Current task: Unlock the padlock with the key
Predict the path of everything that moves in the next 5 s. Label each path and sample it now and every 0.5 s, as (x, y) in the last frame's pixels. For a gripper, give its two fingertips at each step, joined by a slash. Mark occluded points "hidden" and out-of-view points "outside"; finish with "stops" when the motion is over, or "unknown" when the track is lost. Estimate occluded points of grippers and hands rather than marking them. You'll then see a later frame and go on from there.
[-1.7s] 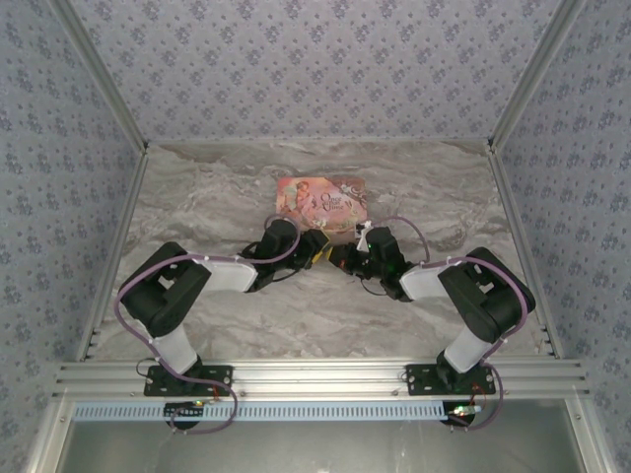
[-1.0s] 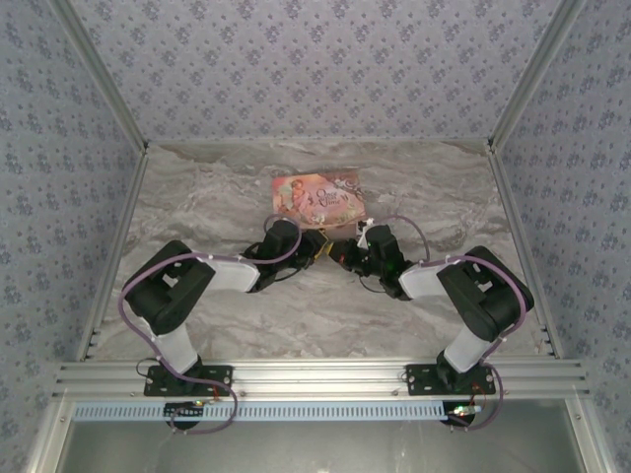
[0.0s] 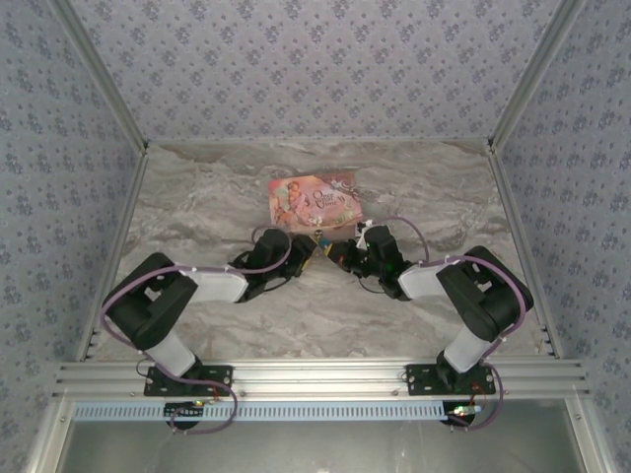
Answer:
robot's left gripper: (309, 257)/(315, 245) (292, 266)/(301, 249) (304, 257)/(309, 245) (309, 252)/(312, 244) (311, 246)/(311, 246) (307, 250)/(307, 250) (309, 254)/(310, 254) (311, 254)/(311, 254) stops
robot's right gripper: (326, 251)/(327, 252) (316, 257)/(316, 257) (315, 256)/(315, 257) (315, 256)/(315, 257) (314, 253)/(319, 258) (330, 249)/(347, 245) (335, 264)/(349, 244) (327, 269)/(334, 254) (319, 261)/(323, 254) (321, 258)/(322, 257) (322, 257)/(323, 256)

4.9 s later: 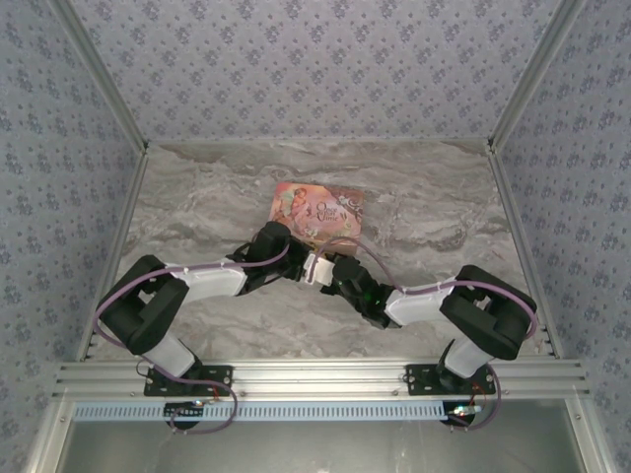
robot's right gripper: (322, 257)/(322, 256) (322, 256)/(322, 256) (320, 253)/(321, 252) (321, 258)/(327, 253) (329, 271)/(339, 258) (330, 263)/(336, 254) (324, 262)/(327, 255) (324, 256)/(324, 256) (321, 253)/(321, 252) (318, 250)/(319, 250) (314, 247)/(315, 247)

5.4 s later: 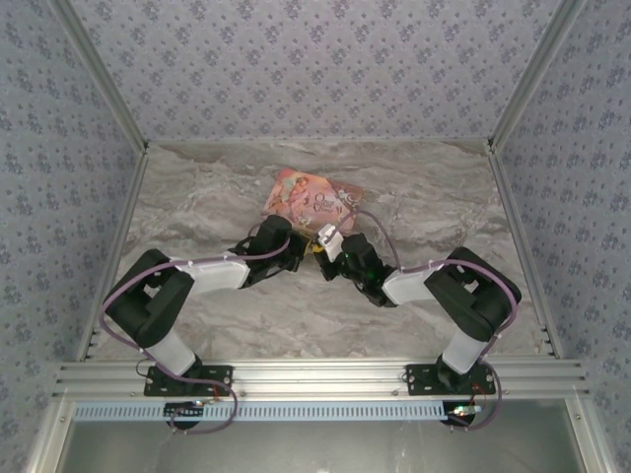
small silver key: hidden hidden hidden (324, 253) (318, 255) (311, 258) stops
robot's left gripper: (309, 245)/(309, 244) (313, 261)/(317, 250) (287, 251)/(294, 228) (270, 215)/(286, 199) (256, 183)/(286, 181) (238, 195)/(263, 185) (262, 204)/(282, 194) (263, 228)/(282, 220) (259, 244)/(279, 235) stops
robot's right gripper: (316, 247)/(316, 247) (320, 251)/(321, 251) (321, 252)/(321, 252) (327, 252)/(327, 252) (334, 257)/(335, 257) (343, 254)/(353, 258) (340, 244)/(354, 248) (347, 221)/(359, 224) (347, 239)/(358, 238) (323, 245)/(332, 242) (318, 244)/(326, 241)

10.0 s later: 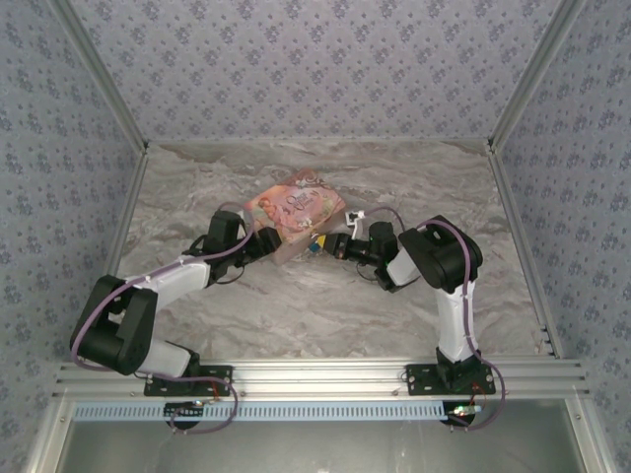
small blue padlock: (314, 245) (318, 231) (330, 237) (346, 253) (360, 298) stops
small silver key: (309, 253) (315, 238) (327, 245) (342, 262) (358, 306) stops
robot's left gripper: (258, 250)/(277, 239) (257, 251)/(277, 240) (242, 253)/(266, 237) (208, 245)/(235, 228) (202, 249)/(230, 232) (199, 251)/(227, 233) (182, 238)/(214, 221) (148, 237)/(185, 222) (151, 248)/(188, 235) (154, 248)/(192, 235) (162, 248)/(198, 237)
robot's right gripper: (319, 238)/(320, 238) (326, 225)/(326, 225) (340, 224)/(340, 224) (350, 249)/(350, 249) (361, 290)/(362, 290) (361, 287)/(367, 287) (387, 244)/(402, 243) (422, 228)/(457, 232) (435, 236)/(469, 243) (421, 229)/(454, 231) (419, 223)/(453, 224)

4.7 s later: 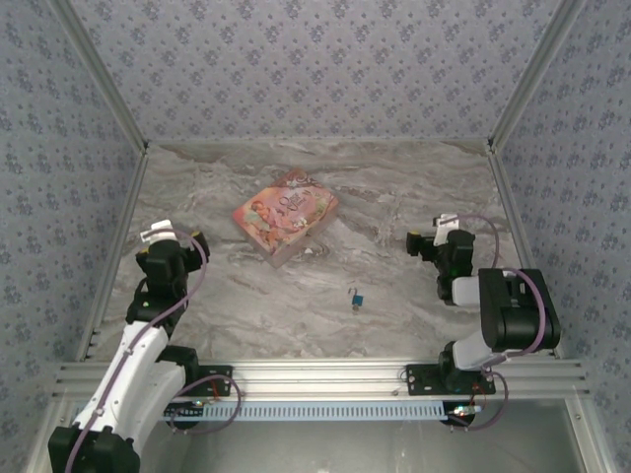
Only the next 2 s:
robot's left gripper: (155, 248)/(192, 236) (166, 247)/(202, 238) (176, 236)/(212, 231) (180, 233)/(215, 231) (181, 238)/(214, 236)

